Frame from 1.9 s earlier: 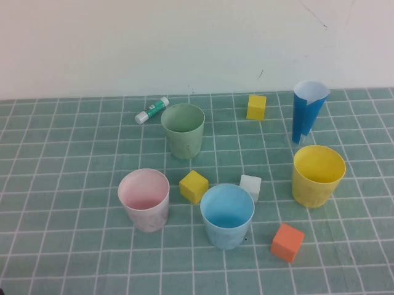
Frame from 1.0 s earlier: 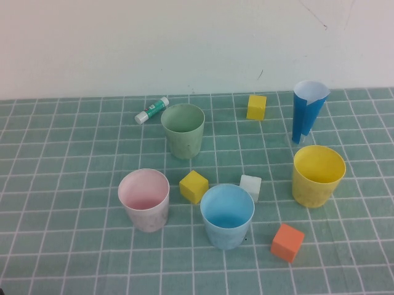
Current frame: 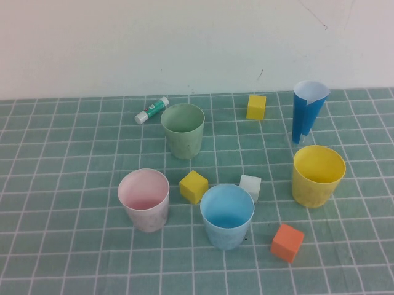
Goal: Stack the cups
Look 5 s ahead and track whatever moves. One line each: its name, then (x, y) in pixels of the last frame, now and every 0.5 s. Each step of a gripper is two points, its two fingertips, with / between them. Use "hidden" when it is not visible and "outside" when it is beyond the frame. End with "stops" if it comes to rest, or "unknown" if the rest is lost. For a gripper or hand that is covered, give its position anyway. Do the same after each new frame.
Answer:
pink cup: (144, 200) (144, 200) (144, 200) (144, 200) (144, 200) (144, 200) (144, 200) (144, 200) (144, 200) (160, 134) (172, 108)
robot's left gripper: outside outside outside (4, 119)/(4, 119) (120, 121)/(120, 121) (144, 142)/(144, 142) (125, 159)/(125, 159) (116, 165)/(133, 172) (125, 181)/(146, 189) (145, 144)/(147, 145) (167, 85)/(168, 86)

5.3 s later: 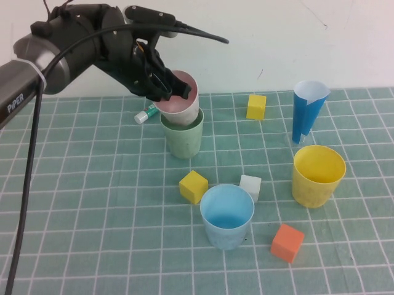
pink cup: (178, 100) (182, 122) stops
yellow cup: (318, 176) (318, 176) (318, 176) (318, 176) (310, 178) (276, 183) (241, 189) (231, 197) (226, 204) stops
robot's left gripper: (167, 95)/(171, 96) (155, 59)/(168, 64) (133, 5)/(136, 6) outside outside outside outside outside outside stops
robot's right gripper: outside outside (373, 162)/(373, 162) (333, 157)/(345, 140) (318, 166)/(320, 162) (257, 144)/(257, 143) (235, 167)/(235, 165) (227, 177)/(230, 164) (186, 96)/(198, 77) (199, 126)/(209, 107) (222, 150)/(231, 132)

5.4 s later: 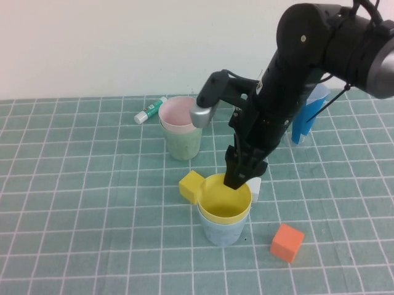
yellow cup: (225, 206) (214, 188) (204, 162) (194, 132) (184, 101) (180, 111) stops
light blue cup: (224, 214) (213, 197) (203, 172) (193, 141) (184, 111) (181, 119) stops
robot's right gripper: (228, 184)/(236, 164) (219, 194)/(221, 190) (184, 80)/(185, 78) (191, 76)/(192, 74) (190, 82)/(193, 74) (204, 34)/(208, 25) outside outside outside outside outside

